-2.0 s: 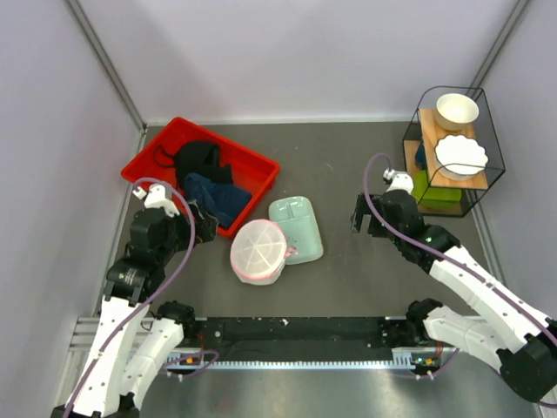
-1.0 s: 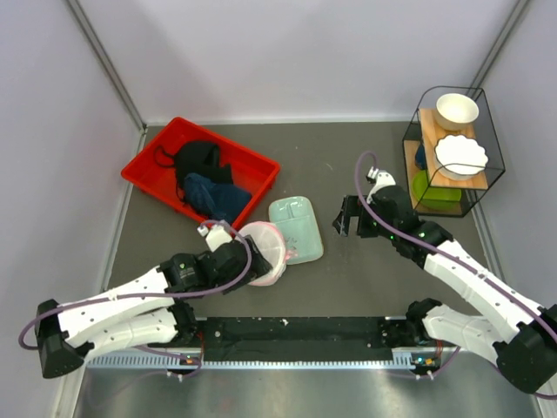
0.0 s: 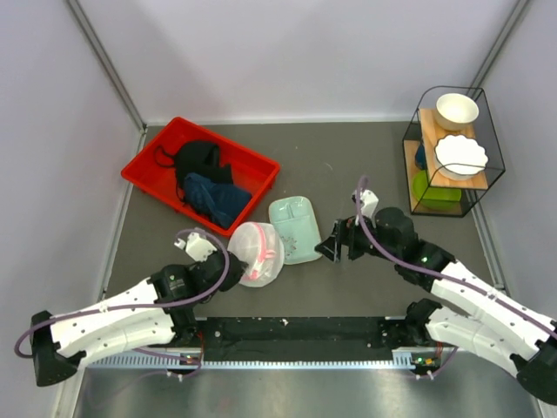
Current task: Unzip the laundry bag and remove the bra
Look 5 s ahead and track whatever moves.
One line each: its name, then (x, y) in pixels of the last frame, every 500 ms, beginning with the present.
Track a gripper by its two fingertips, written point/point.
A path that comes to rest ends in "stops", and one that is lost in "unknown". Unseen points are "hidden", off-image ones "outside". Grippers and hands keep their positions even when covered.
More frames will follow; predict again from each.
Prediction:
white mesh laundry bag with pink zipper: (256, 254) (255, 253) (257, 255) (259, 256) (255, 258) (257, 255) (261, 256) (260, 254) (263, 254) (270, 261) (278, 264)
robot's left gripper: (244, 265)/(245, 264) (229, 260)/(246, 253) (249, 268)/(272, 275) (256, 271)/(275, 280) (252, 273)/(269, 280) (256, 265)/(258, 265) (260, 264)/(262, 265) (247, 257)/(272, 266) (249, 266)/(269, 274) (249, 260)/(249, 260) (248, 263)/(248, 263)
robot's right gripper: (316, 247)/(334, 239) (289, 252)/(305, 242) (303, 232)/(321, 224) (305, 238)/(323, 230) (305, 240)/(323, 232) (293, 242)/(309, 237) (261, 243)/(273, 243) (268, 239)/(268, 239) (268, 238)/(269, 238) (275, 241)/(277, 242) (293, 241)/(302, 236)

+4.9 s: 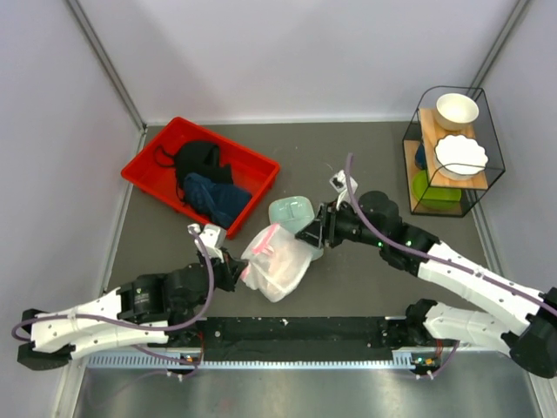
white mesh laundry bag with pink zipper: (278, 262) (283, 274) (285, 278) stops
robot's left gripper: (246, 262)/(246, 262) (255, 268)/(255, 268) (257, 269)/(257, 269) (256, 268)/(256, 268) (257, 269)/(257, 269) stops
robot's right gripper: (296, 236)/(305, 232) (270, 261)/(277, 252) (256, 267)/(263, 259) (266, 269)/(272, 259) (270, 264)/(278, 256) (271, 263)/(278, 256) (270, 266)/(277, 259) (270, 267)/(275, 261) (270, 267)/(275, 262) (272, 270)/(277, 265) (275, 267)/(275, 266)

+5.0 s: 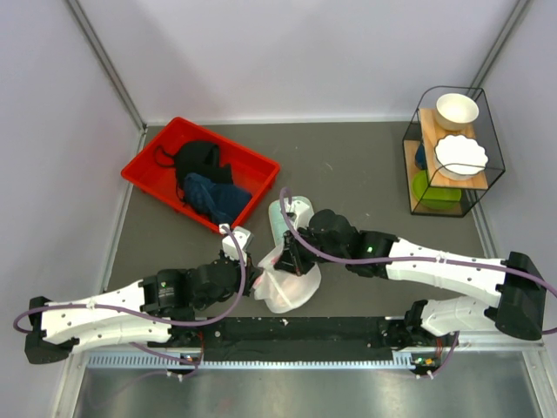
white mesh laundry bag with pink zipper: (287, 279) (289, 276) (292, 274) (288, 281) (308, 283) (316, 280) (318, 280) (323, 276) (334, 274) (327, 270) (337, 263)
robot's left gripper: (261, 270)/(261, 270) (259, 268)/(259, 268) (255, 261)/(268, 268) (276, 237)/(303, 255) (271, 244)/(297, 266) (290, 252)/(317, 272) (300, 246)/(328, 261) (311, 255)/(339, 264) (322, 253)/(324, 254) (308, 245)/(308, 245) (308, 222)/(334, 238)
robot's right gripper: (275, 266)/(275, 266) (290, 253)/(290, 253) (310, 241)/(310, 241) (312, 245)/(312, 245) (321, 242)/(321, 242) (324, 240)/(324, 239) (326, 239)/(326, 239) (334, 234)/(334, 234) (338, 230)/(338, 230) (343, 228)/(343, 228) (349, 223)/(349, 223)

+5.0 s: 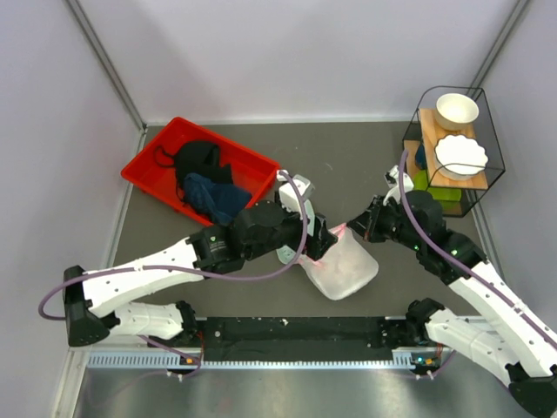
white mesh laundry bag with pink zipper: (338, 262) (337, 261) (336, 260) (336, 261) (335, 261) (335, 260) (339, 256) (334, 254) (347, 261) (354, 258) (356, 258)
robot's left gripper: (310, 222)/(336, 238) (319, 232)/(342, 247) (317, 218)/(341, 241) (324, 226)/(344, 248) (327, 215)/(349, 239) (331, 225)/(339, 235) (330, 227)/(330, 227) (324, 218)/(334, 229) (327, 208)/(345, 228) (315, 229)/(338, 239) (313, 267)/(332, 264)
robot's right gripper: (349, 223)/(349, 223) (348, 223)/(348, 223) (347, 223)/(347, 223) (347, 224)/(347, 224) (347, 224)/(347, 224) (348, 223)/(348, 223) (353, 220)/(353, 220) (357, 221)/(357, 221) (356, 219)/(356, 219) (359, 219)/(360, 219) (361, 219)/(361, 219)

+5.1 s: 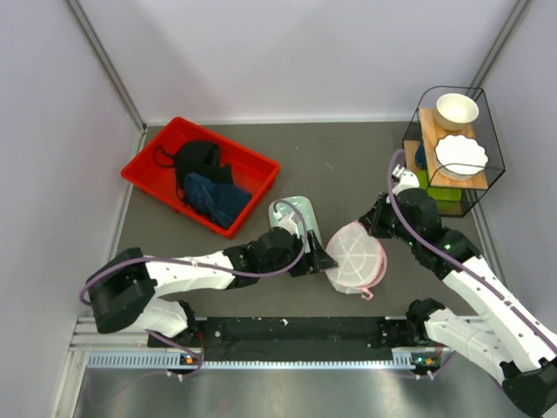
white mesh laundry bag with pink zipper: (356, 258) (360, 256) (355, 235) (359, 238) (361, 237) (361, 237) (359, 237) (359, 237) (357, 238) (352, 242) (349, 249)
robot's left gripper: (320, 268)/(337, 264) (334, 258)/(335, 258) (342, 211)/(343, 211) (343, 197)/(366, 202) (331, 221)/(350, 234) (337, 232)/(357, 253) (347, 237)/(365, 257) (354, 235)/(370, 250) (353, 245)/(353, 245) (338, 239)/(338, 239) (330, 240)/(330, 240)
robot's right gripper: (361, 219)/(361, 219) (368, 220)/(368, 220) (380, 229)/(380, 229) (378, 242)/(378, 242) (377, 239)/(377, 239) (376, 237)/(377, 237) (376, 235)/(377, 235) (376, 235)/(376, 235) (378, 234)/(378, 234) (384, 226)/(384, 226) (384, 231)/(384, 231)

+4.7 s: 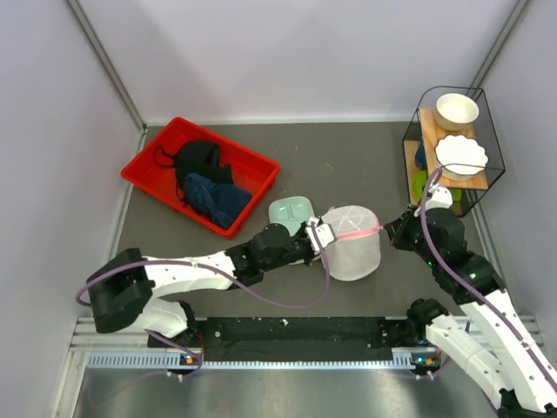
white mesh laundry bag with pink zipper: (351, 243) (347, 252) (345, 259) (345, 259) (339, 263) (327, 269) (326, 271) (344, 269) (359, 267) stops
robot's left gripper: (335, 238)/(335, 238) (327, 231)/(334, 246) (342, 205)/(360, 233) (348, 226)/(364, 254) (354, 242)/(354, 242) (324, 244)/(324, 244) (322, 244)/(322, 244) (344, 210)/(348, 215) (344, 226)/(354, 239) (314, 228)/(323, 245) (321, 237)/(327, 252)
robot's right gripper: (387, 225)/(387, 225) (385, 231)/(385, 231) (381, 232)/(381, 232) (380, 232)/(380, 232) (379, 232)/(379, 232) (374, 231)/(375, 231) (376, 231)/(376, 231) (387, 217)/(400, 220) (395, 217)/(410, 220) (392, 218)/(407, 221) (389, 219)/(404, 222)

